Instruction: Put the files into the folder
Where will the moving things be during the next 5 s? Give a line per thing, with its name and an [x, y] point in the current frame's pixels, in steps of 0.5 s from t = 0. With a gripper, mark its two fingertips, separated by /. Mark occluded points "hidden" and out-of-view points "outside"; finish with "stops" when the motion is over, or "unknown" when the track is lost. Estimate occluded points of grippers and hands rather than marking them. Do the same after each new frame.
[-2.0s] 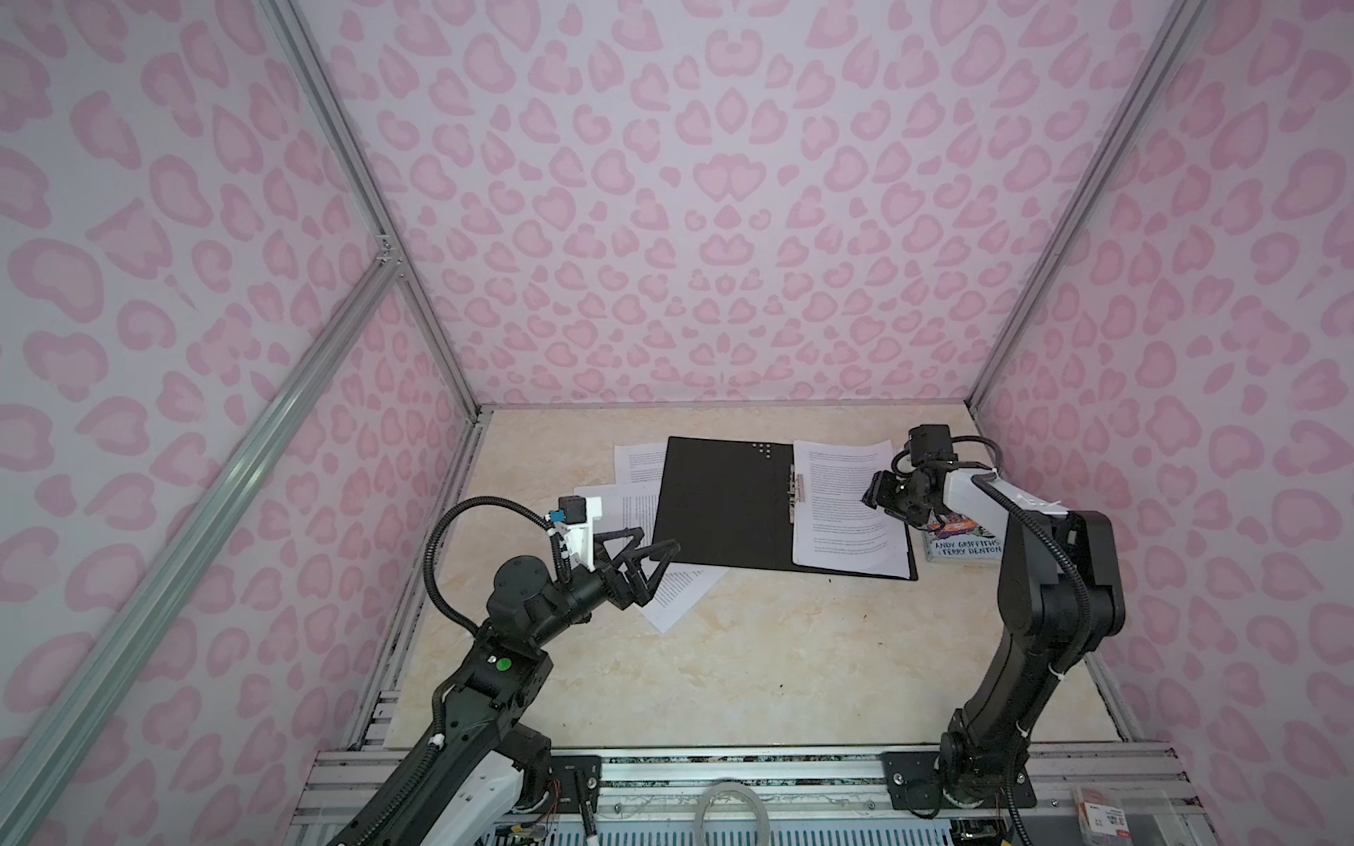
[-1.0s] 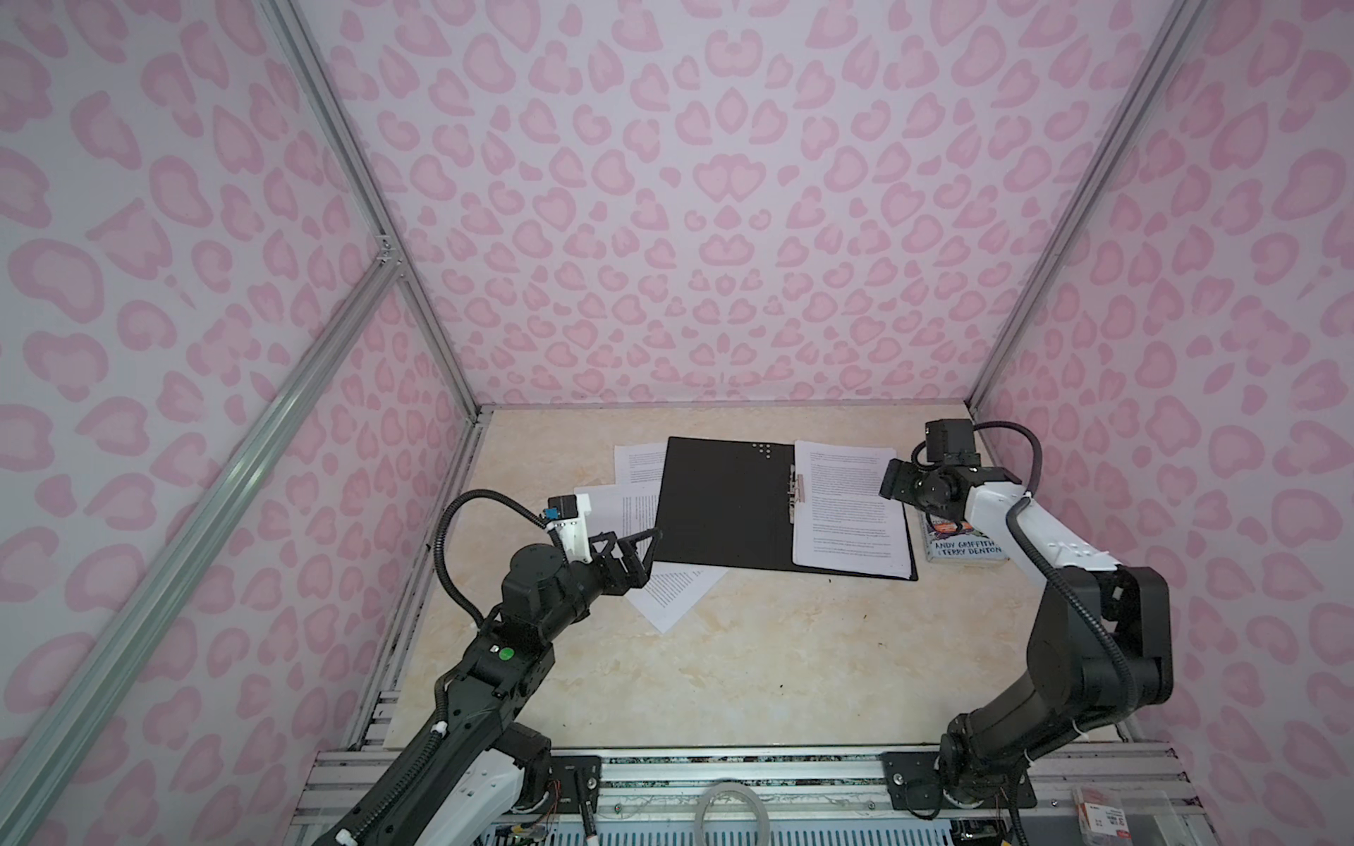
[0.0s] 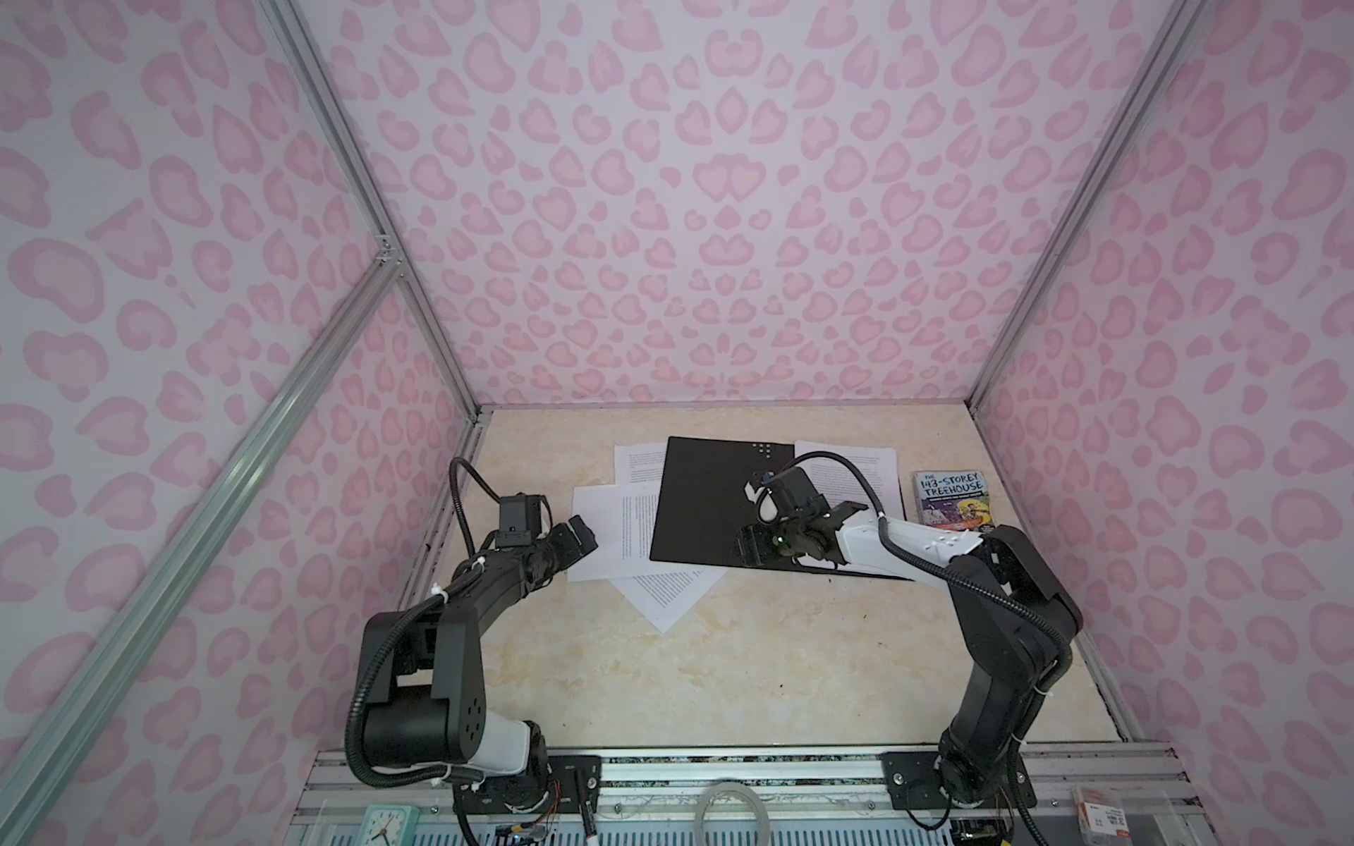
robot's left gripper: [551, 562]/[592, 534] [566, 561]/[600, 533] [585, 566]/[608, 536] [597, 561]/[612, 532] [591, 561]/[611, 531] [583, 561]/[602, 536] [594, 561]/[607, 538] [597, 563]/[603, 552] [597, 568]/[601, 561] [600, 565]/[600, 564] [574, 528]/[575, 527]
robot's right gripper: [734, 548]/[767, 540] [729, 556]/[762, 548] [717, 549]/[747, 542] [713, 548]/[741, 542] [712, 549]/[740, 542] [713, 549]/[740, 542] [713, 549]/[739, 543] [713, 550]/[739, 544] [714, 551]/[739, 545] [716, 554]/[743, 548] [732, 545]/[773, 537]

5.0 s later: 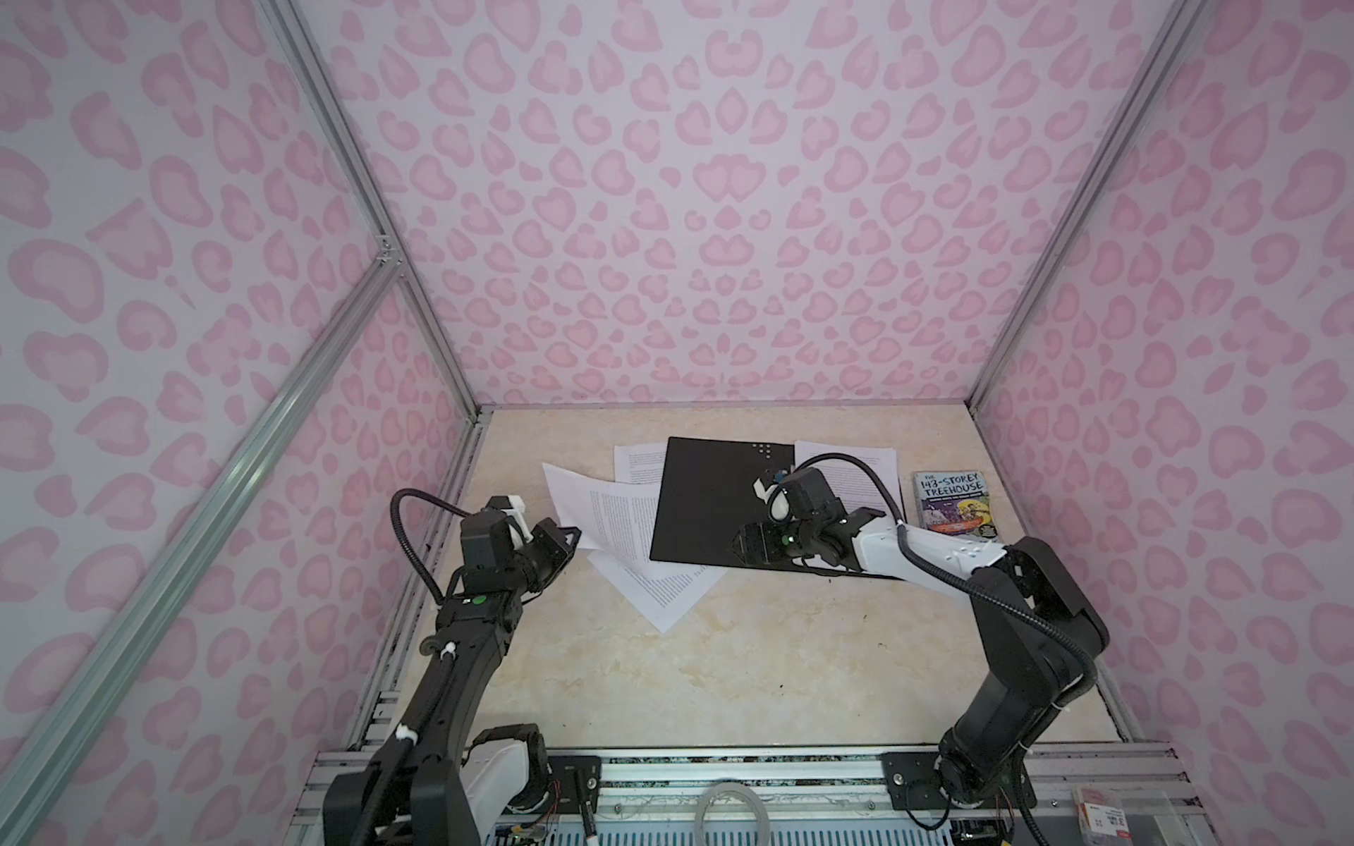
white printed sheet: [628, 522] [603, 518] [689, 483] [752, 452] [740, 493] [736, 503] [735, 514] [732, 521] [721, 525] [751, 474] [819, 510]
robot's left gripper: [578, 531]/[579, 530] [587, 483]/[588, 482] [678, 392]/[679, 391] [736, 409]/[737, 408] [711, 486]/[712, 486] [699, 518]/[700, 517] [701, 536]/[702, 536] [700, 547]/[701, 546] [692, 555]/[703, 540] [664, 538]/[698, 527] [677, 564]/[715, 563]
robot's right gripper: [730, 547]/[771, 539] [768, 527]/[814, 525] [807, 516]/[854, 525] [841, 522]/[885, 542] [824, 516]/[864, 536] [766, 536]/[795, 559] [735, 542]/[752, 567] [740, 535]/[747, 552] [743, 538]/[744, 539] [758, 489]/[758, 489] [847, 506]/[848, 506]

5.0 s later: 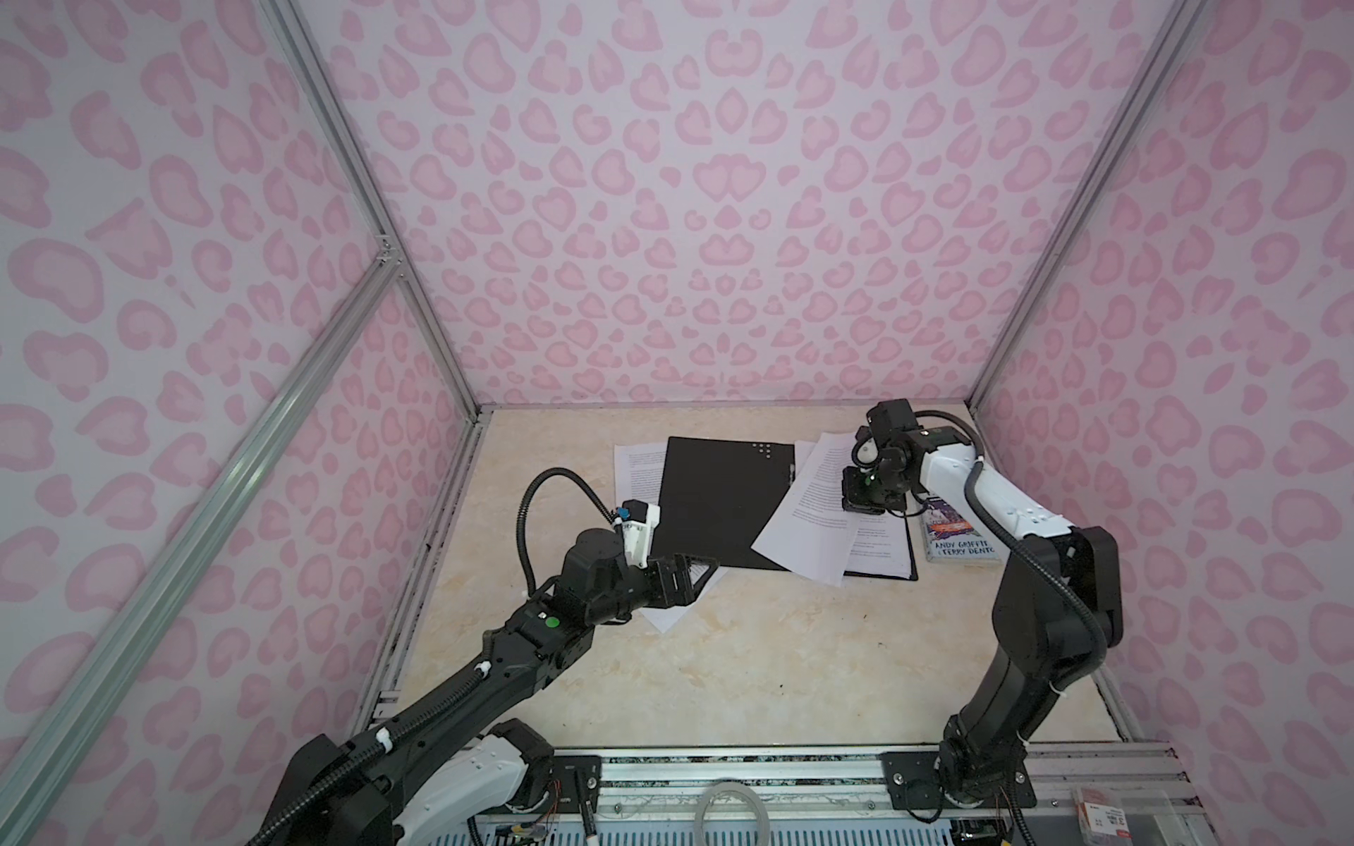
white printed sheet: [819, 510] [848, 508] stops
robot's right gripper: [847, 506]/[848, 506] [888, 493]/[889, 493] [879, 496]/[880, 495] [881, 499]/[882, 499] [876, 502]/[877, 501] [872, 509]/[873, 508] [864, 505]/[865, 504] [864, 498]/[866, 497] [857, 502]/[874, 492] [848, 506]/[889, 485] [863, 489]/[910, 478]

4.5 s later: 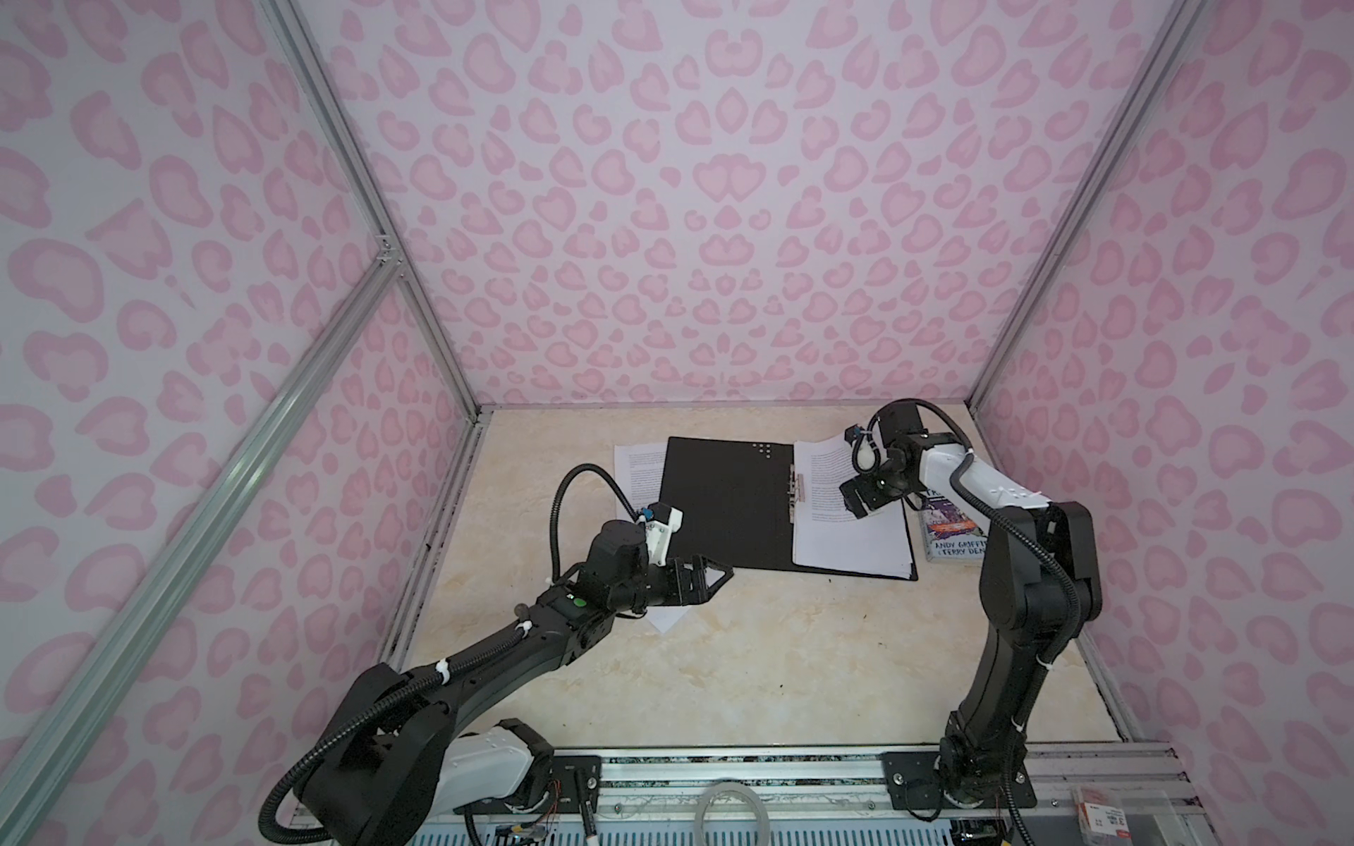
black clip folder: [785, 505] [785, 505] [785, 505] [785, 505] [785, 505] [785, 505] [785, 505] [785, 505] [781, 506] [783, 512] [783, 539]
white printed sheet: [850, 508] [850, 508] [850, 508] [850, 508] [850, 508] [850, 508] [850, 508] [850, 508] [847, 516] [848, 519] [849, 538]
robot's right gripper: [848, 506]/[889, 485] [863, 489]/[910, 478] [865, 424]/[922, 425] [809, 455]/[841, 461] [795, 486]/[814, 491] [797, 491]/[811, 495] [796, 489]/[806, 492] [796, 489]/[802, 492] [796, 489]/[800, 490] [796, 492]/[799, 493] [793, 514]/[796, 515]

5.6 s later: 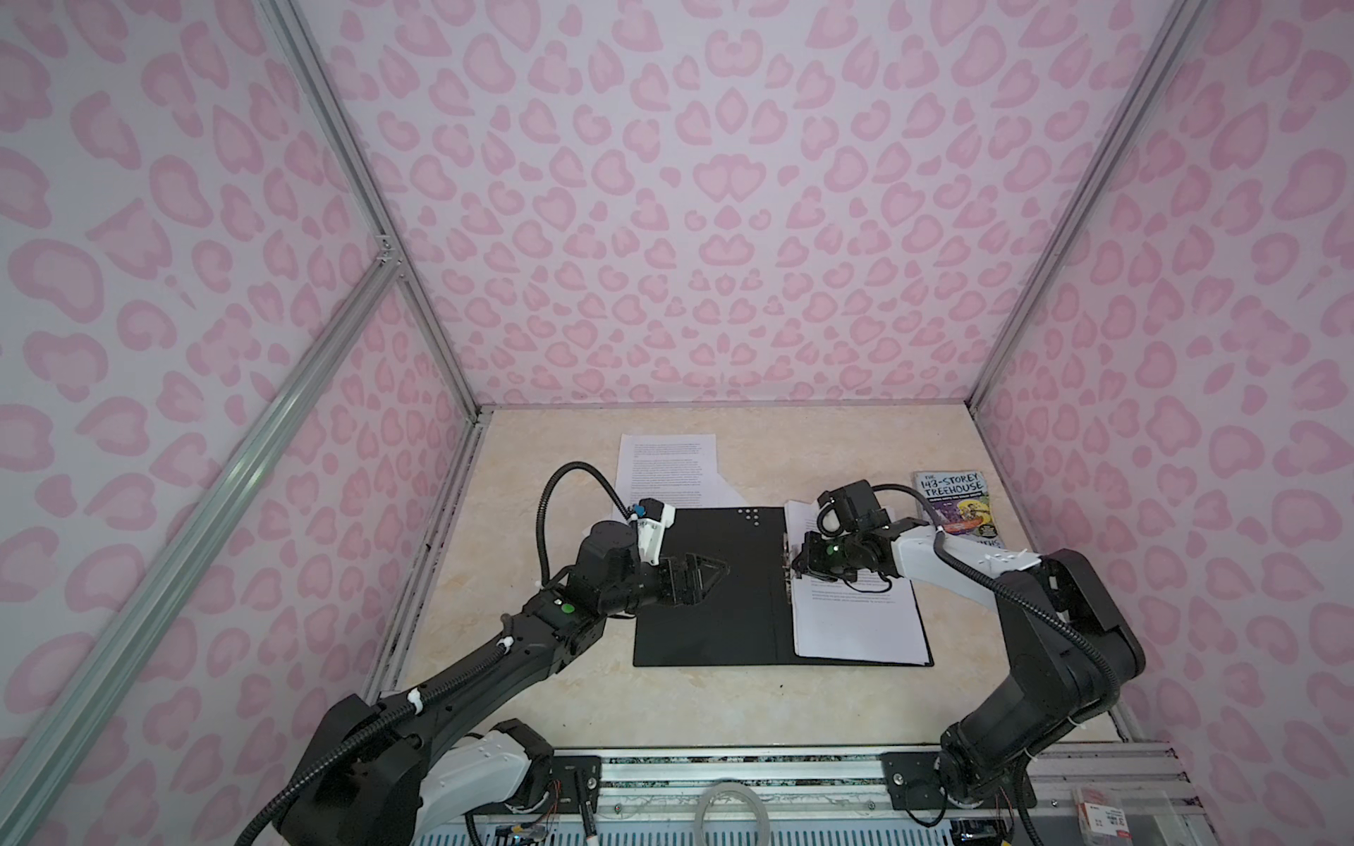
white printed sheet: [664, 493] [664, 493] [664, 493] [664, 493] [664, 493] [664, 493] [664, 493] [666, 489] [659, 472] [676, 471] [769, 507]
robot's left gripper: [689, 566]/[726, 568] [687, 567]/[725, 568] [646, 553]/[691, 551] [588, 546]/[631, 527] [594, 502]/[633, 483] [617, 489]/[646, 467] [629, 492]/[654, 468] [637, 484]/[642, 478] [636, 465]/[637, 465] [629, 445]/[630, 445] [764, 497]/[765, 498]
robot's right gripper: [794, 564]/[797, 565] [791, 565]/[799, 567] [770, 541]/[790, 543] [704, 536]/[723, 534] [698, 528]/[716, 525] [702, 531]/[718, 529] [699, 528]/[713, 527] [698, 528]/[713, 527] [721, 519]/[743, 518] [787, 499]/[819, 502] [851, 522]/[885, 536]

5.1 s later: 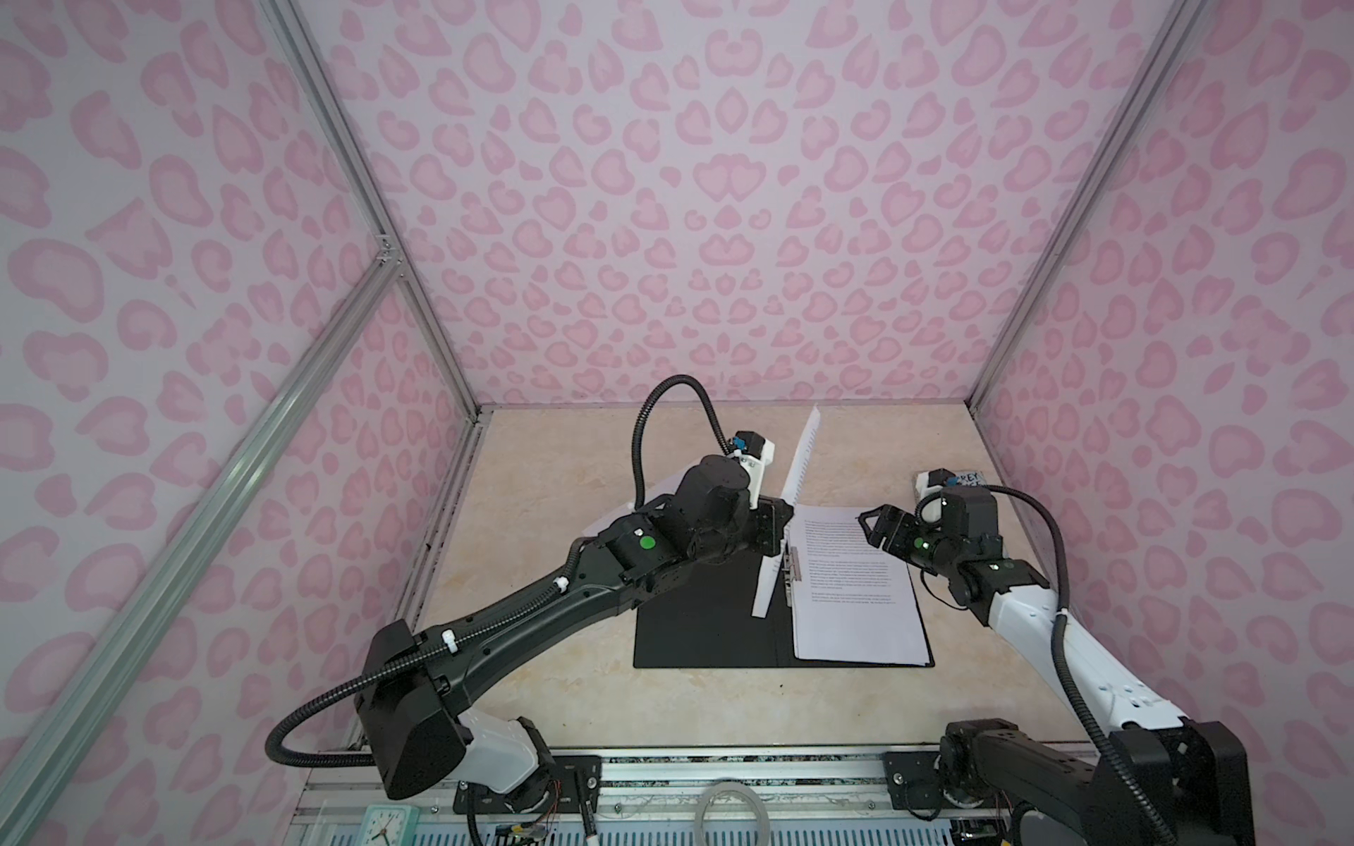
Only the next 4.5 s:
white printed sheet: [787, 514] [808, 563] [774, 580] [768, 585] [774, 584] [782, 586] [791, 585] [824, 579] [849, 579] [853, 584]
robot's left gripper: [790, 508]/[791, 508] [773, 541]/[774, 540] [733, 564]/[734, 563] [727, 571]/[729, 570] [733, 571]/[734, 571] [745, 574]/[746, 574] [747, 574]/[751, 572] [733, 552]/[769, 547] [740, 537]/[781, 557] [741, 536]/[783, 556]
robot's right gripper: [860, 518]/[894, 534] [870, 516]/[904, 534] [832, 556]/[865, 569] [799, 582]/[831, 594] [789, 582]/[815, 593] [794, 582]/[815, 591] [810, 590]/[810, 591] [832, 563]/[832, 563] [878, 571]/[879, 571] [878, 576]/[879, 576]

